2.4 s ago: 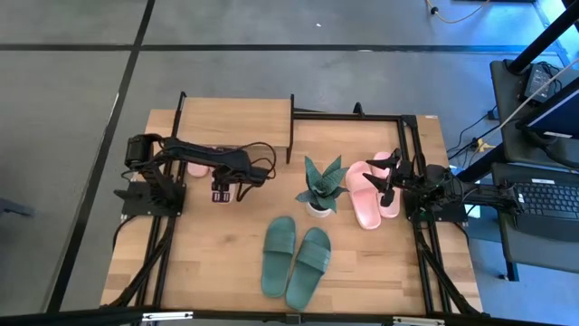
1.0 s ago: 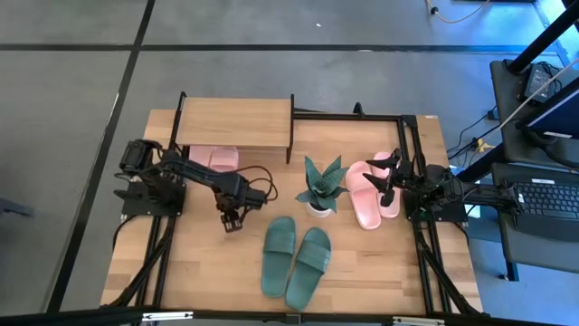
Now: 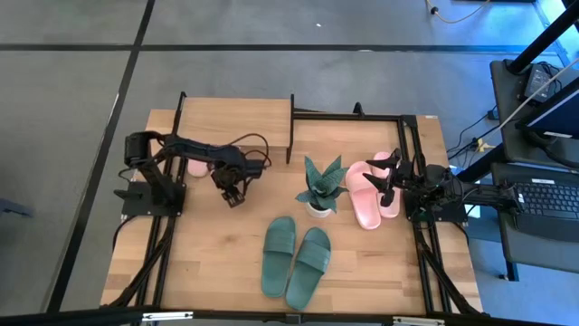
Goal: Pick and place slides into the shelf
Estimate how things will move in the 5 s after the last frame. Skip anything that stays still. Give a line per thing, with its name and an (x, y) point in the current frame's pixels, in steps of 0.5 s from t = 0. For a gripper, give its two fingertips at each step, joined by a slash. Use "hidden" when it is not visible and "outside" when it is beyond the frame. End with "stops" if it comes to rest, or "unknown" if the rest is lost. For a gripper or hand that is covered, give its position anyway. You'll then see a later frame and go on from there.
green slide: (279, 256) (279, 256) (279, 256) (279, 256) (279, 256) (279, 256) (279, 255) (278, 254) (278, 253) (274, 250) (247, 200)
robot's left gripper: (221, 188)/(225, 196) (220, 183)/(225, 192) (225, 188)/(228, 198) (249, 215)/(246, 227) (266, 240)/(262, 253) (275, 240)/(272, 252) (277, 238)/(274, 249) (277, 236)/(275, 247) (277, 235)/(275, 244) (274, 234)/(274, 234) (244, 180)/(244, 181)

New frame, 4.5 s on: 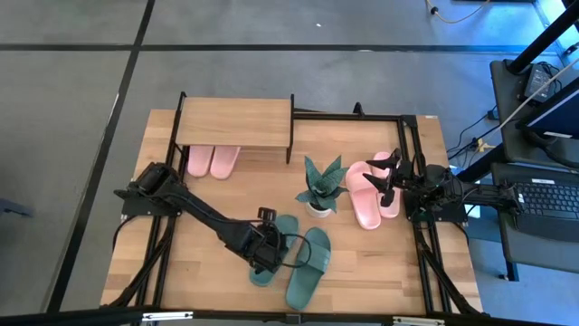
green slide: (274, 250) (247, 200) (235, 152) (227, 137) (224, 132) (221, 127) (221, 123) (219, 122) stops
robot's left gripper: (274, 234)/(274, 234) (244, 180)/(244, 181) (227, 132)/(227, 132) (221, 119)/(221, 119) (219, 108)/(219, 108) (215, 113)/(215, 113) (213, 111)/(213, 111) (208, 107)/(209, 109) (208, 107)/(209, 109) (202, 101)/(206, 109) (208, 102)/(212, 111)

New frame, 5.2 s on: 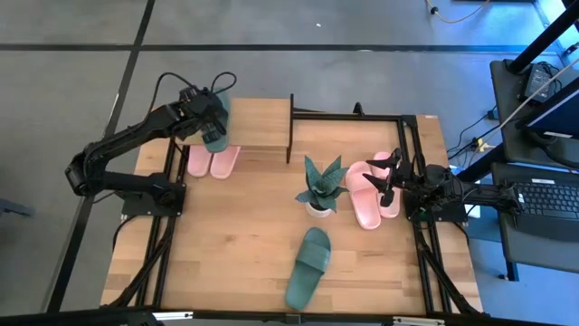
robot's left gripper: (206, 106)/(210, 114) (207, 113)/(211, 121) (212, 118)/(216, 126) (243, 151)/(243, 161) (264, 198)/(261, 208) (274, 231)/(270, 241) (290, 245)/(286, 255) (299, 255)/(296, 264) (305, 258)/(302, 267) (304, 251)/(301, 259) (304, 251)/(301, 259)

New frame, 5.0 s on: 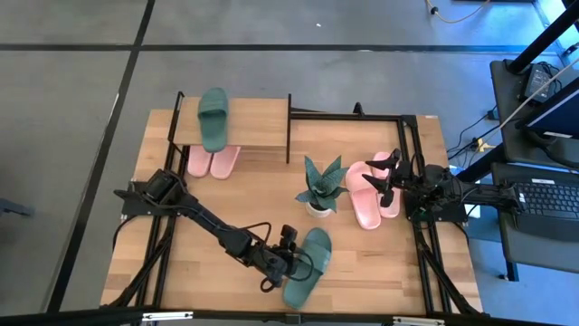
green slide: (308, 267) (307, 265) (301, 265) (285, 229) (270, 184) (258, 140) (249, 123) (246, 121) stops
robot's left gripper: (304, 251)/(301, 259) (303, 254)/(303, 255) (302, 253)/(302, 253) (283, 218)/(283, 218) (262, 168)/(262, 168) (243, 121)/(243, 121) (239, 105)/(239, 105) (239, 100)/(239, 100) (233, 107)/(233, 107) stops

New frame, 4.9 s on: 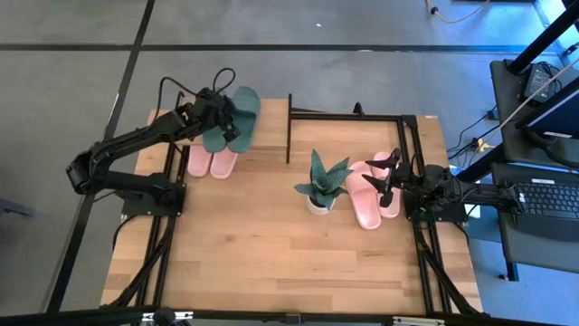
robot's left gripper: (231, 108)/(233, 111) (233, 110)/(237, 116) (232, 111)/(240, 123) (233, 112)/(240, 125) (256, 148)/(257, 165) (255, 193)/(254, 210) (245, 225)/(238, 241) stops
robot's right gripper: (362, 175)/(366, 162) (362, 175)/(366, 162) (362, 175)/(366, 162) (362, 175)/(366, 162) (362, 175)/(366, 162) (362, 175)/(366, 162) (362, 175)/(365, 162) (360, 183)/(361, 169) (361, 194)/(363, 180) (361, 202)/(362, 189) (361, 199)/(362, 186)

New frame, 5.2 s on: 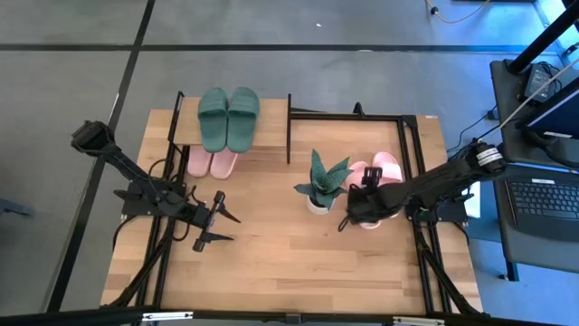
pink slide: (364, 195) (363, 195) (365, 215) (362, 232) (331, 231) (281, 214) (263, 218) (257, 216) (257, 210) stops
robot's left gripper: (240, 224)/(234, 239) (240, 224)/(234, 239) (240, 224)/(234, 239) (240, 224)/(234, 239) (240, 224)/(234, 239) (236, 219)/(229, 235) (231, 209)/(225, 226) stops
robot's right gripper: (361, 194)/(363, 182) (362, 187)/(363, 182) (366, 191)/(366, 191) (365, 227)/(365, 226) (327, 202)/(327, 201) (277, 201)/(277, 200) (262, 207)/(262, 207) (257, 206)/(257, 205) (258, 198)/(258, 198) stops

